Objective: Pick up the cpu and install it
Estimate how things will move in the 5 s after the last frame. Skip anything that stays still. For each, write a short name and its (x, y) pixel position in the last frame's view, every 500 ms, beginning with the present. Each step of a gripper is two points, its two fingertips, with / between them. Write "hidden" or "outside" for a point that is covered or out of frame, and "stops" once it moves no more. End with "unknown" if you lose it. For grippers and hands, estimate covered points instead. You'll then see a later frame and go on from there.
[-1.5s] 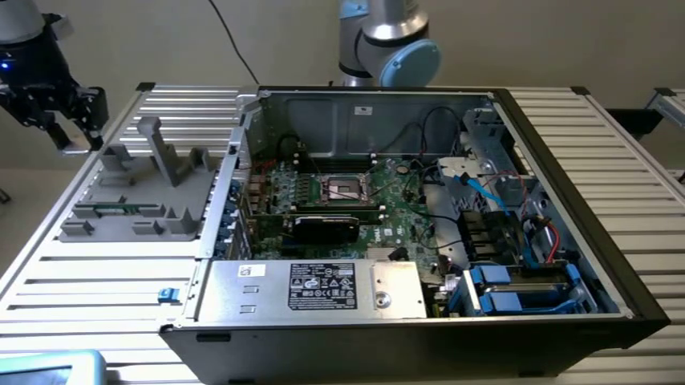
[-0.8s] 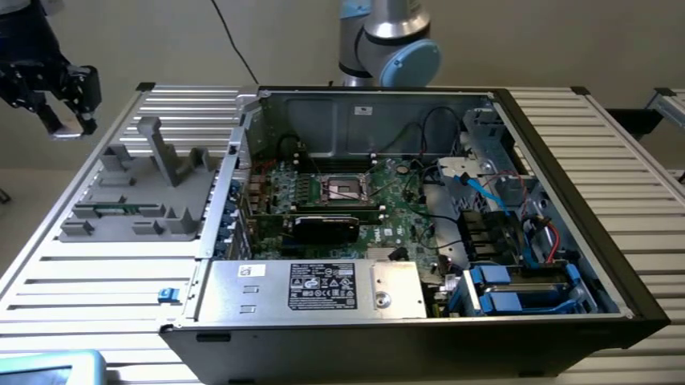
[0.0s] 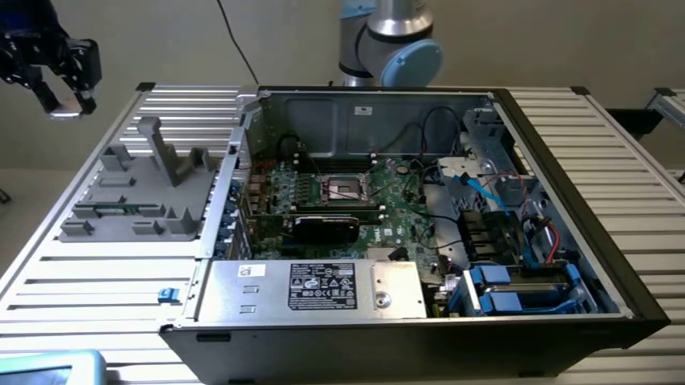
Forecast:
silver square CPU: (67, 110) (75, 101) (84, 91) (99, 88) (115, 84) (130, 81) (146, 77) (162, 74) (177, 73) (191, 73) (205, 73)
gripper: (89, 111)/(55, 109) (95, 101)/(61, 99) (106, 94)/(72, 92) (121, 91)/(86, 88) (137, 88)/(102, 86) (152, 85)/(117, 83) (167, 81)/(132, 79) (183, 78)/(148, 75) (198, 76)/(163, 74) (211, 76)/(177, 74) (225, 75)/(191, 74)

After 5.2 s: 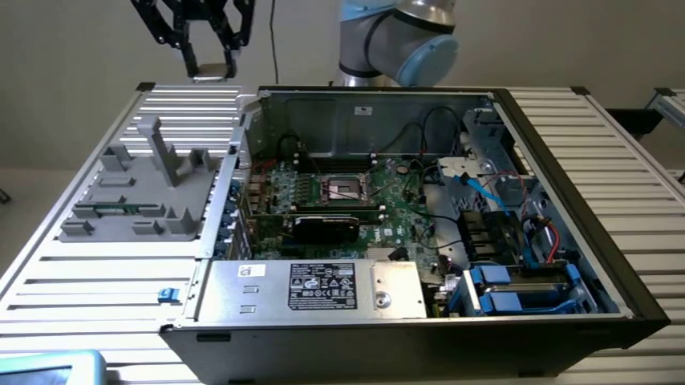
silver square CPU: (211, 73) (228, 73) (244, 73) (261, 73) (277, 73) (293, 73) (305, 73) (314, 76) (321, 80) (328, 84) (334, 88)
gripper: (231, 75)/(197, 74) (247, 76)/(213, 75) (264, 76)/(230, 75) (280, 76)/(247, 75) (296, 76)/(262, 75) (311, 76)/(277, 75) (323, 77)/(290, 76) (332, 79)/(299, 79) (340, 83)/(307, 82) (346, 87)/(313, 86) (351, 91)/(319, 91)

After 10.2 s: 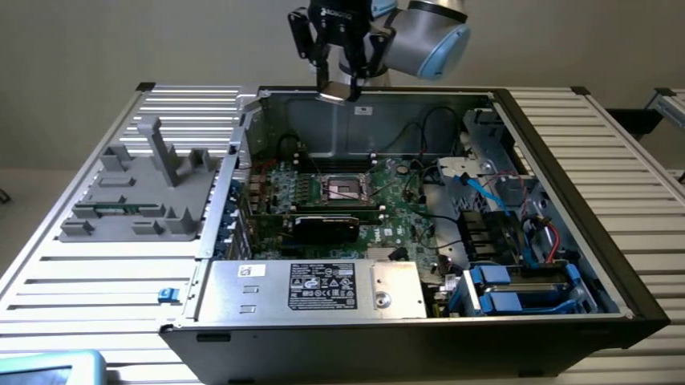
gripper: (353, 99)/(325, 90) (352, 101)/(326, 90) (352, 102)/(327, 90) (351, 103)/(328, 90) (350, 103)/(329, 90) (349, 104)/(330, 90) (348, 105)/(331, 90) (347, 106)/(332, 91) stops

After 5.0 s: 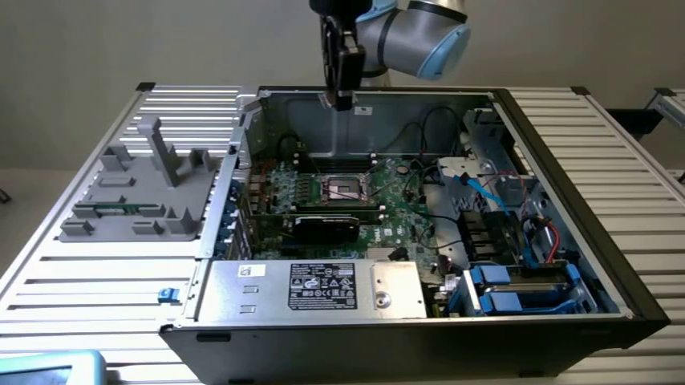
silver square CPU: (339, 98) (339, 98) (339, 98) (340, 98) (340, 98) (340, 99) (340, 104) (340, 109) (340, 114) stops
gripper: (343, 109)/(336, 92) (343, 110)/(336, 92) (343, 110)/(336, 92) (342, 110)/(336, 93) (342, 110)/(337, 92) (341, 110)/(338, 92) (340, 115)/(339, 97) (339, 121)/(340, 102) (339, 125)/(340, 107) stops

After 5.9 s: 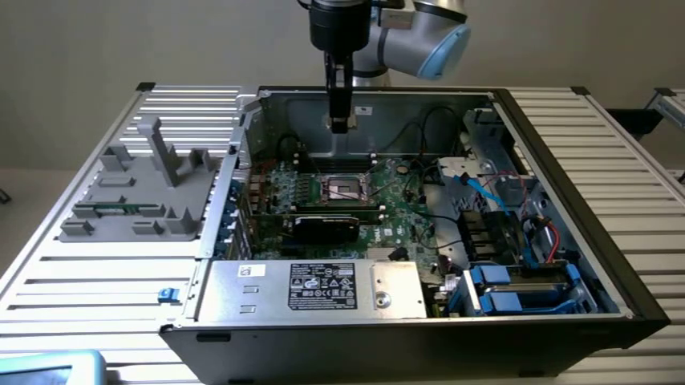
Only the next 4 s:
silver square CPU: (340, 121) (340, 127) (340, 133) (340, 139) (340, 145) (340, 150) (340, 154) (341, 158) (342, 163)
gripper: (340, 132)/(340, 114) (340, 138)/(340, 120) (340, 145)/(340, 127) (340, 152)/(340, 133) (340, 156)/(340, 137) (340, 161)/(339, 142) (340, 165)/(340, 146) (341, 169)/(341, 150) (343, 173)/(342, 154)

